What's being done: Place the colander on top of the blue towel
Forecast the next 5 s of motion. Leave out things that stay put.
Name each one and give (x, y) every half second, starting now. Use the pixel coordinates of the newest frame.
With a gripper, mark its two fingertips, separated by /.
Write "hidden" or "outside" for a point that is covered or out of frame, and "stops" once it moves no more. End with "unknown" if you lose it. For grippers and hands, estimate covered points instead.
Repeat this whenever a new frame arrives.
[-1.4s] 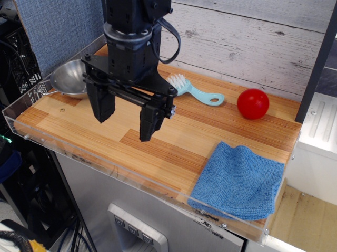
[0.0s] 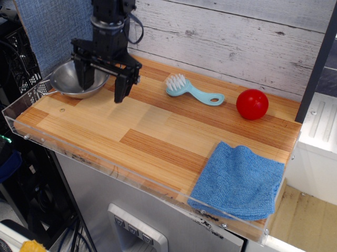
steel colander with wire handles: (79, 79) (79, 79) (79, 79) (78, 79) (71, 80) (66, 79) (64, 69) (120, 113) (198, 155) (219, 167) (216, 166)
black robot gripper: (86, 89)/(118, 102) (84, 79)/(116, 90) (81, 78)/(112, 88) (76, 90)/(104, 100) (82, 92)/(98, 102) (83, 84)/(92, 88) (83, 70)/(94, 75) (146, 125)/(157, 132) (224, 174)/(235, 184) (240, 187)/(252, 198) (235, 186)/(247, 196)

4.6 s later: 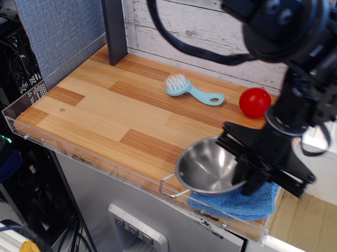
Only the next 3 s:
steel colander with wire handles: (215, 166) (216, 166) (217, 166) (218, 165) (220, 168) (224, 172) (225, 174)
black robot gripper: (235, 185)/(246, 195) (235, 186)/(247, 196) (236, 186)/(247, 197) (236, 187)/(247, 198) (222, 164)/(245, 180) (203, 135)/(242, 157) (192, 118)/(240, 143)

